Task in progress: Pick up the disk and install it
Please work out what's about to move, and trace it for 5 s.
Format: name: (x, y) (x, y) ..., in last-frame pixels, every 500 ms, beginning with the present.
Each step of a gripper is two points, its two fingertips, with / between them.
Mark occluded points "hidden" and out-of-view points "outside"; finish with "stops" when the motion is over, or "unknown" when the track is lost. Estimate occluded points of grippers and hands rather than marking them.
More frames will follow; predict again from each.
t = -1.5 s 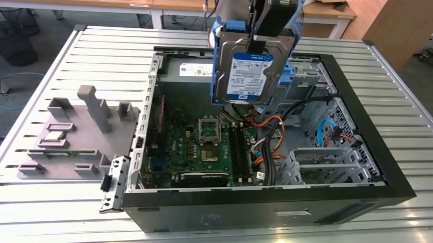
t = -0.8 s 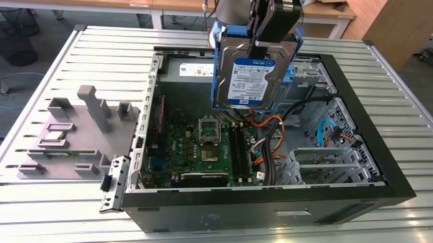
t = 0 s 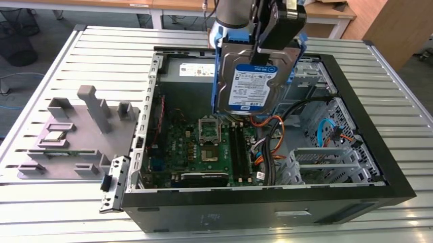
hard disk in blue caddy: (255, 78) (256, 80) (257, 83) (258, 86) (259, 89) (260, 90) (262, 90) (269, 90) (280, 90) (287, 92) (294, 94)
gripper: (253, 51)/(255, 63) (254, 54)/(256, 67) (255, 57)/(257, 70) (256, 60)/(258, 73) (257, 63)/(259, 76) (258, 63)/(260, 77) (258, 63)/(260, 77) (269, 64)/(272, 77) (282, 64)/(286, 77) (295, 64)/(298, 77) (300, 66)/(304, 79)

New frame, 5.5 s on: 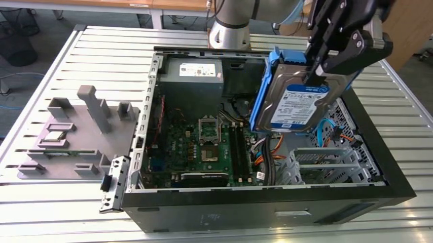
hard disk in blue caddy: (300, 97) (302, 100) (304, 104) (306, 108) (309, 112) (310, 116) (311, 120) (313, 124) (316, 124) (321, 124) (328, 124)
gripper: (304, 69)/(308, 82) (307, 72)/(312, 86) (310, 76)/(314, 90) (312, 80)/(317, 94) (314, 83)/(319, 98) (316, 88)/(322, 103) (319, 92)/(324, 108) (321, 94)/(326, 111) (324, 95)/(330, 111) (330, 95)/(336, 112) (339, 96)/(345, 112)

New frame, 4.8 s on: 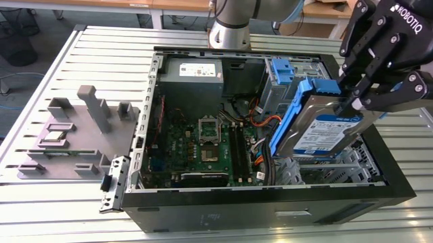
hard disk in blue caddy: (325, 124) (333, 124) (340, 124) (346, 125) (348, 125) (350, 126) (351, 126) stops
gripper: (335, 95)/(341, 112) (344, 96)/(351, 112) (353, 96)/(360, 112) (360, 96)/(367, 112) (363, 97)/(371, 113) (366, 98)/(374, 114) stops

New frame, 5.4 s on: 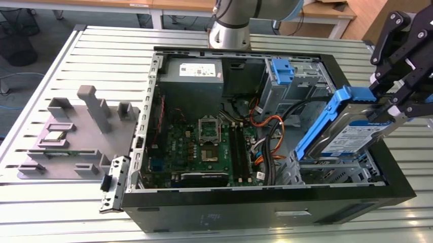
hard disk in blue caddy: (353, 129) (353, 129) (353, 130) (353, 130) (352, 131) (352, 131) (352, 131) (351, 132) (350, 132) (348, 134) (346, 137)
gripper: (366, 100)/(375, 116) (367, 101)/(375, 117) (367, 102)/(376, 118) (366, 103)/(375, 118) (366, 103)/(375, 119) (366, 104)/(374, 119) (366, 104)/(374, 119) (366, 104)/(374, 120) (364, 106)/(373, 121) (362, 109)/(370, 124) (358, 113)/(366, 128)

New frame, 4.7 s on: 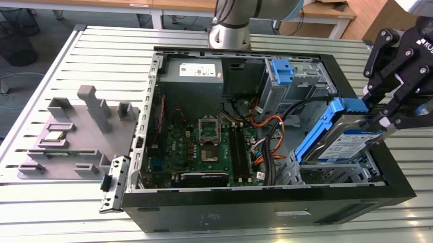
hard disk in blue caddy: (347, 135) (345, 138) (343, 141) (340, 143) (338, 146) (336, 148) (334, 151) (332, 153) (330, 154) (328, 157) (321, 164)
gripper: (360, 110)/(368, 126) (357, 114)/(365, 130) (354, 119)/(361, 134) (350, 122)/(358, 137) (347, 126)/(354, 141) (344, 130)/(351, 144) (342, 133)/(348, 148) (339, 136)/(345, 151) (337, 139)/(343, 153) stops

